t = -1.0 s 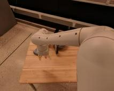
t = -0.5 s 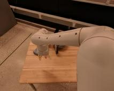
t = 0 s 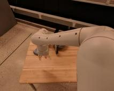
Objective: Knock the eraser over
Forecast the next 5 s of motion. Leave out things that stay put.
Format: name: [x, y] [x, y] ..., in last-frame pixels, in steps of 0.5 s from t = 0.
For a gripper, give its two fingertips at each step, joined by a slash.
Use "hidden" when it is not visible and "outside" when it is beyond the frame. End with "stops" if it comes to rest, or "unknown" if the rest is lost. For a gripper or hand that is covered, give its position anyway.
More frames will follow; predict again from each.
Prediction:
black eraser: [56, 49] [56, 49] [56, 49] [56, 49] [56, 49] [56, 49] [56, 49] [57, 49] [59, 50] [64, 51] [66, 54]
robot's right gripper: [39, 60]/[50, 59] [39, 60]/[50, 59] [39, 60]/[50, 59] [37, 56]/[48, 53] [40, 54]/[50, 51] [44, 51]/[53, 48] [45, 50]/[54, 47] [47, 53]/[56, 50] [52, 50]/[62, 47] [51, 51]/[60, 47] [50, 51]/[60, 47]

